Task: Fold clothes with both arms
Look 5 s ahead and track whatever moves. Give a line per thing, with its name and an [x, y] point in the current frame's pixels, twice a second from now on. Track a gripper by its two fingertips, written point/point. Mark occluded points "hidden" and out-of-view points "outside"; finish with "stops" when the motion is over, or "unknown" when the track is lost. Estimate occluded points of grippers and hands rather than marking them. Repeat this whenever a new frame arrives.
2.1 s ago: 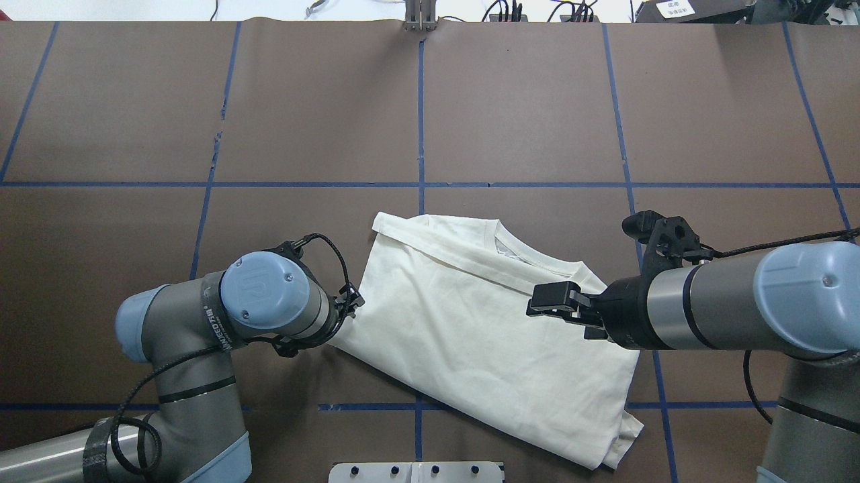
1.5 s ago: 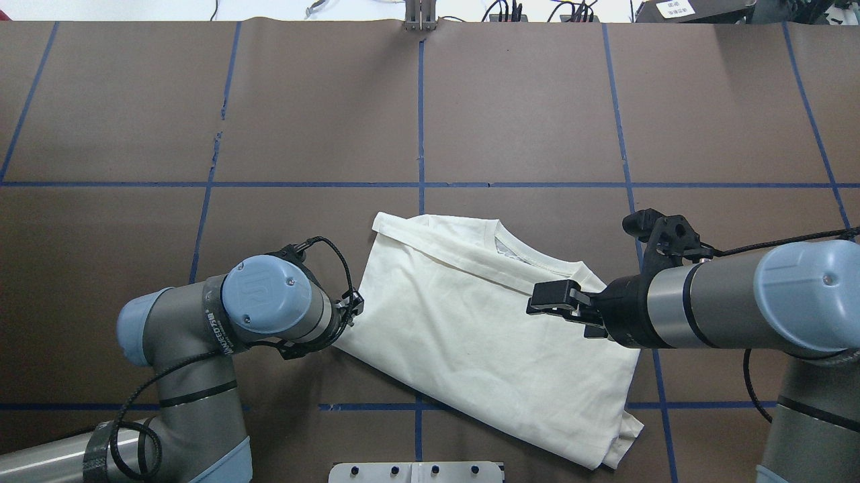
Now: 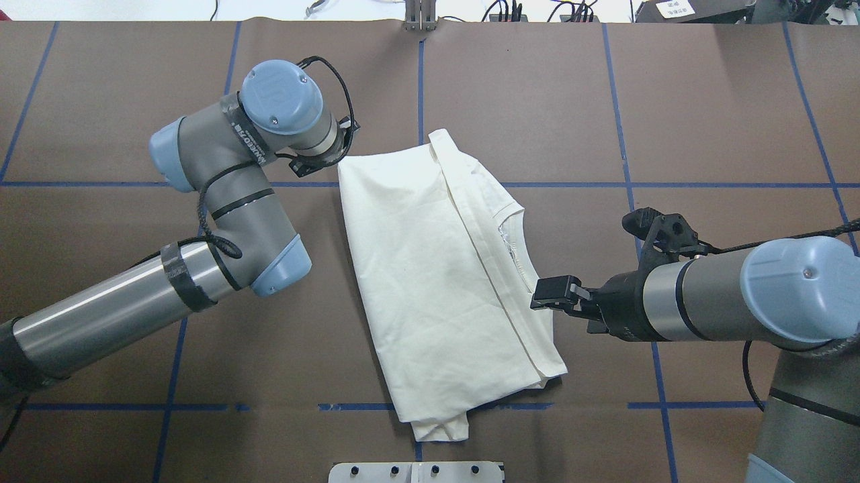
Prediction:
white T-shirt: [445, 282] [436, 268] [428, 254] stops
robot's left gripper: [333, 155]/[333, 155] [354, 110]/[355, 110] [358, 108]/[359, 108] [314, 125]/[349, 111] [280, 138]/[328, 131] [257, 167]/[310, 160] [251, 187]/[307, 179] [247, 196]/[303, 187] stops
robot's right gripper: [535, 302]/[586, 324] [537, 295]/[588, 317] [538, 291]/[589, 313] [532, 278]/[582, 300] [519, 274]/[571, 291] [494, 289]/[549, 297] [475, 313]/[528, 317] [479, 337]/[531, 339] [483, 343]/[536, 344] [482, 346]/[534, 346] [482, 351]/[534, 349]

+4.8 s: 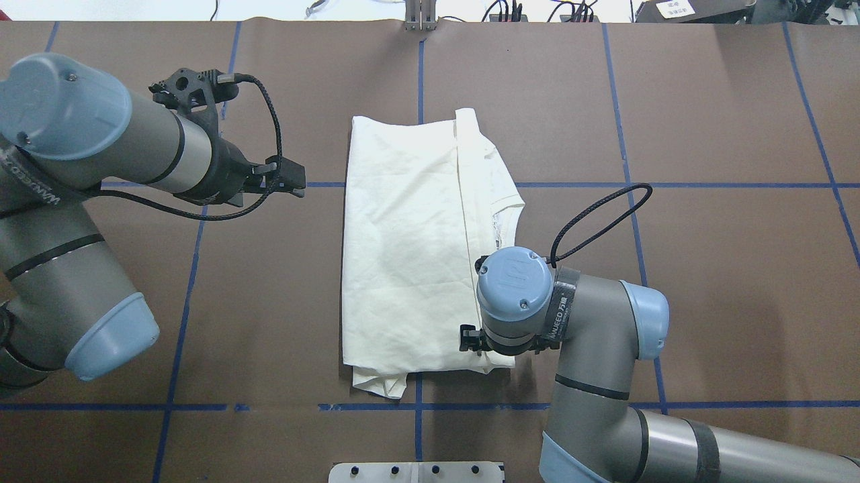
robot's right gripper: [482, 349]/[534, 348] [484, 353]/[536, 351] [490, 352]/[542, 351] [504, 343]/[557, 343] [539, 332]/[592, 333] [518, 298]/[573, 300] [473, 269]/[524, 267] [476, 293]/[527, 292] [481, 327]/[532, 323] [488, 324]/[539, 321] [506, 314]/[557, 312]

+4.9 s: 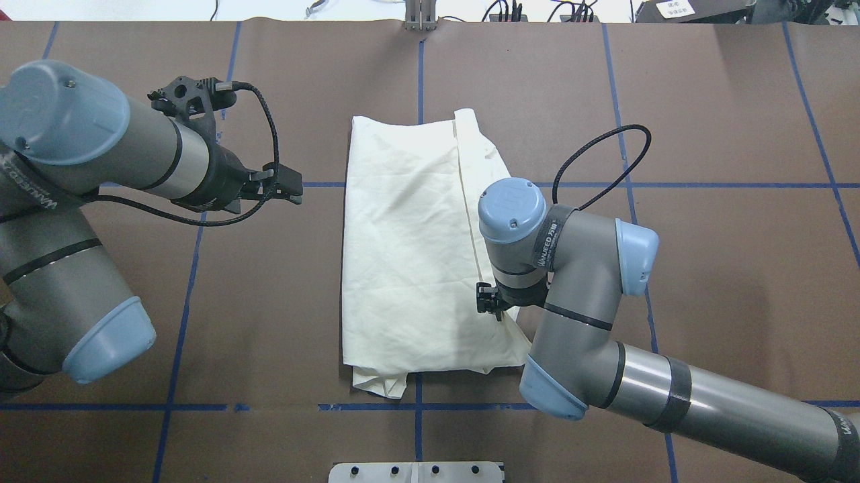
robot's left gripper: [241, 205]/[297, 197] [244, 206]/[300, 197] [245, 206]/[301, 198] [292, 297]/[346, 280] [320, 349]/[368, 325] [333, 360]/[377, 339] [339, 366]/[372, 350] [353, 361]/[363, 356] [352, 358]/[354, 357] stops
robot's right gripper: [503, 316]/[554, 314] [536, 300]/[587, 298] [546, 271]/[601, 270] [511, 254]/[567, 253] [492, 258]/[548, 257] [486, 262]/[542, 262] [487, 262]/[543, 262] [487, 262]/[543, 263] [485, 263]/[541, 266] [460, 303]/[515, 320] [451, 337]/[498, 367]

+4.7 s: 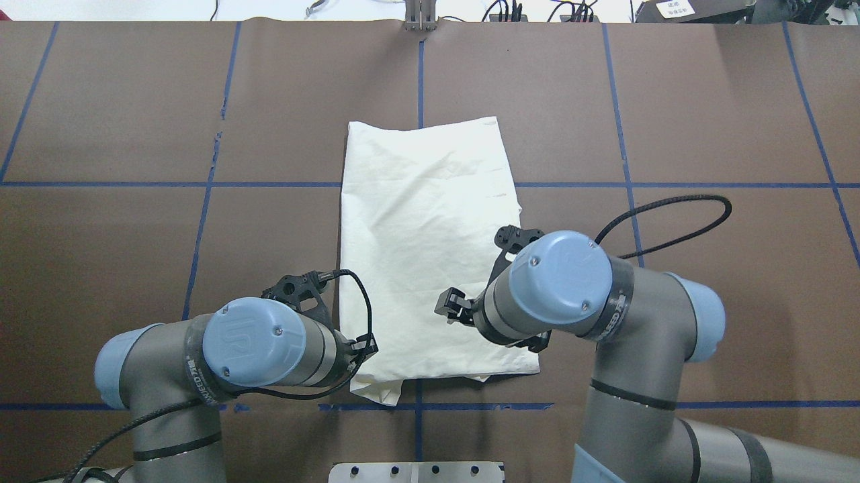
white T-shirt: [433, 256] [433, 257] [433, 258] [433, 259] [433, 260] [433, 260] [433, 260] [432, 262] [432, 295] [433, 307] [434, 280]
robot's left gripper: [349, 362]/[350, 361] [353, 364]/[354, 363] [354, 364]/[355, 364] [354, 365]/[355, 364] [352, 365]/[354, 364] [353, 365]/[354, 365] [353, 366]/[355, 365] [354, 366]/[356, 365] [350, 412]/[351, 412] [351, 416]/[352, 416] [368, 272]/[370, 272]
robot's right gripper: [453, 320]/[506, 342] [455, 338]/[500, 370] [475, 343]/[518, 376] [475, 348]/[517, 379] [473, 350]/[512, 380] [477, 353]/[504, 374] [478, 352]/[487, 359] [479, 359]/[481, 360] [467, 422]/[470, 424] [478, 370]/[480, 372] [499, 264]/[501, 266]

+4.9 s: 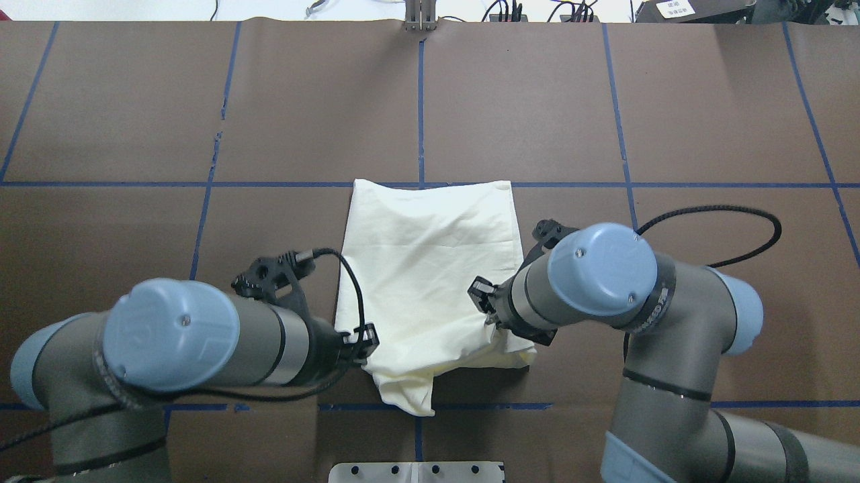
white T-shirt: [433, 286] [439, 243] [440, 234] [441, 228] [441, 228] [442, 228] [442, 240] [441, 255] stops
robot's left gripper: [366, 296]/[367, 295] [367, 195]/[369, 194] [353, 177]/[372, 166] [338, 188]/[379, 164] [362, 230]/[402, 207] [374, 262]/[414, 242] [391, 308]/[434, 290] [406, 351]/[451, 340] [339, 290]/[384, 281] [166, 179]/[219, 186] outside
robot's right gripper: [498, 280]/[500, 281] [489, 200]/[490, 202] [480, 151]/[504, 170] [501, 94]/[541, 125] [533, 64]/[574, 95] [540, 56]/[581, 87] [543, 53]/[585, 83] [546, 50]/[588, 79] [594, 55]/[639, 76] [735, 62]/[783, 67] outside

